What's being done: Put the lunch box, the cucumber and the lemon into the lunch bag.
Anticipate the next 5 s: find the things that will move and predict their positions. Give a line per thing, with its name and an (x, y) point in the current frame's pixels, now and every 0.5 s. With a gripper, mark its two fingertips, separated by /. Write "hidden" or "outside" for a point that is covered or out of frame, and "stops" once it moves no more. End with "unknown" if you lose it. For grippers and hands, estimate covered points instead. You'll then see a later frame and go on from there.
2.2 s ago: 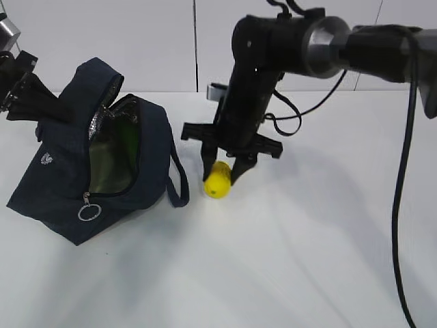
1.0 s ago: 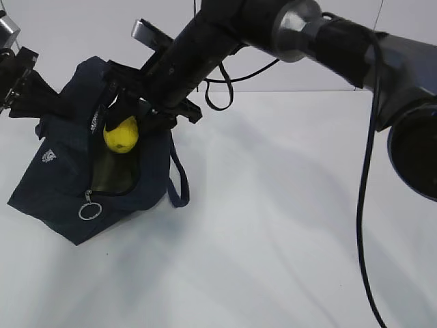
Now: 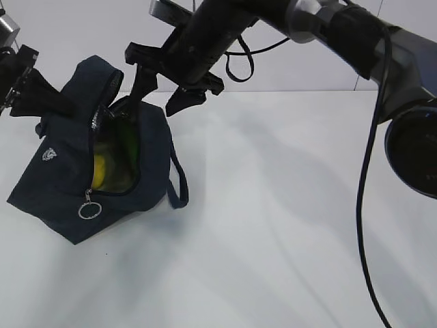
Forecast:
navy lunch bag: (96, 158) (96, 158) (95, 158) (98, 154) (121, 141) (154, 133) (184, 135) (198, 140) (197, 143) (193, 147) (198, 149)
robot's left gripper: (75, 113)/(76, 113) (75, 113)/(75, 113) (75, 113)/(75, 113) (75, 114)/(75, 114) (92, 108)/(92, 108) (127, 99)/(127, 99) (157, 104)/(157, 104) (184, 110)/(184, 109) (172, 113)/(172, 113) (159, 122)/(159, 122) (181, 117)/(181, 117)
robot's right gripper: (142, 99)/(173, 108) (157, 111)/(187, 116) (154, 128)/(175, 132) (162, 132)/(163, 133) (183, 97)/(184, 97) (205, 94)/(206, 94) (229, 78)/(230, 78) (251, 97)/(252, 97) (253, 99)/(254, 99) (238, 115)/(239, 115) (241, 115)/(242, 115)

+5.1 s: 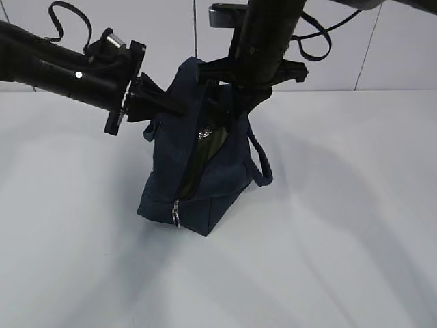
navy lunch bag: (199, 150) (214, 146) (229, 143) (235, 143) stops
robot's left gripper: (187, 116)/(187, 116) (210, 93)/(210, 93) (211, 115)/(212, 114) (204, 127)/(211, 105) (180, 102)/(186, 79) (125, 113)/(135, 103) (62, 83)/(75, 79) outside/(14, 43) outside/(8, 36) outside/(8, 35) outside/(12, 33)
robot's right gripper: (245, 111)/(247, 111) (276, 81)/(278, 81) (276, 91)/(278, 91) (268, 91)/(288, 89) (251, 53)/(271, 54) (251, 5)/(267, 6) outside outside (347, 63)/(366, 56) (342, 171)/(358, 164) (317, 188)/(333, 183)

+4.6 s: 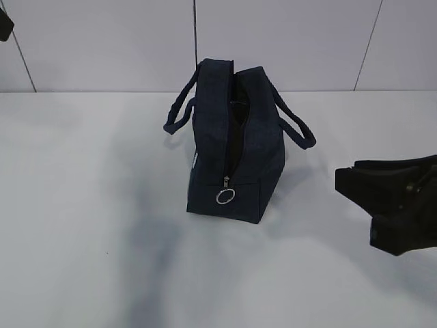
navy lunch bag: (236, 143) (236, 143) (236, 143) (236, 143) (236, 143) (236, 143) (236, 143) (236, 142) (235, 141) (236, 138) (241, 134)
robot's right gripper: (338, 180)/(355, 173) (310, 189)/(325, 184) (250, 201)/(263, 193) (237, 223)/(249, 216) (227, 202)/(239, 196) (232, 192)/(245, 187) (224, 205)/(250, 194) (215, 210)/(240, 199) (210, 201)/(235, 190) (204, 192)/(229, 182) (212, 187)/(238, 180)

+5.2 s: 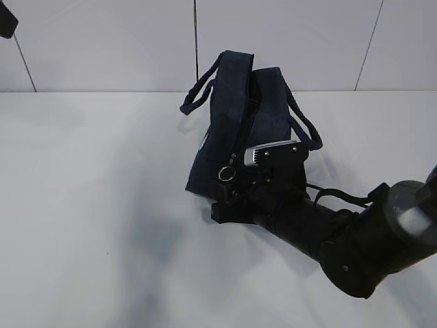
robot's right gripper: (218, 184)/(242, 178) (203, 185)/(225, 176) (204, 185)/(226, 177) (211, 185)/(234, 178) (214, 185)/(236, 179) (215, 192)/(237, 185) (222, 186)/(245, 179) (216, 176)/(239, 169) (218, 173)/(241, 167) (200, 173)/(223, 164) (197, 179)/(219, 170)

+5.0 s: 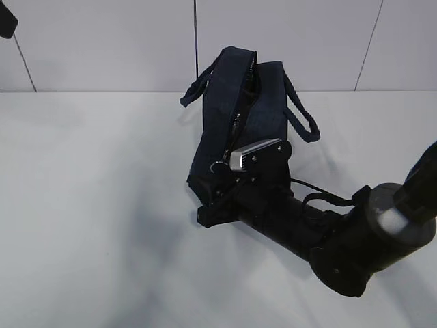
navy lunch bag: (243, 125) (243, 125) (243, 125) (243, 125) (244, 124) (245, 124) (247, 123) (248, 122) (249, 120) stops
robot's right gripper: (198, 178)/(220, 169) (210, 190)/(228, 184) (226, 185)/(243, 182) (222, 170)/(239, 168) (226, 170)/(243, 168) (226, 172)/(244, 170) (227, 165)/(245, 164) (228, 165)/(245, 163) (223, 165)/(249, 162) (222, 161)/(245, 159) (229, 159)/(240, 158)

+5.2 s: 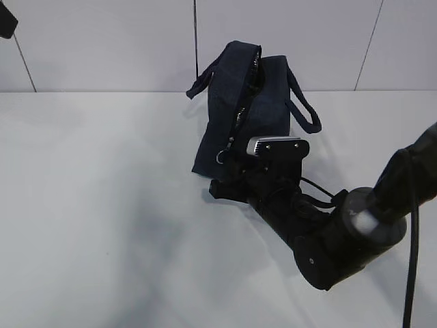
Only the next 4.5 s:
navy lunch bag: (247, 118) (247, 119) (247, 119) (247, 119) (247, 119) (247, 119) (249, 118) (250, 118) (244, 121) (238, 125)
robot's left gripper: outside/(13, 32) outside/(13, 32) (77, 75)/(93, 70) (163, 67)/(178, 61) (200, 81)/(218, 76) (221, 95)/(237, 88) (229, 95)/(229, 95) (229, 89)/(229, 88) (217, 102)/(217, 102) (200, 109)/(200, 109)
robot's right gripper: (232, 158)/(237, 158) (240, 168)/(241, 168) (249, 189)/(250, 189) (252, 200)/(267, 196) (243, 210)/(268, 201) (241, 212)/(267, 202) (243, 216)/(269, 206) (251, 234)/(277, 223) (258, 238)/(279, 231) (262, 243)/(282, 235)

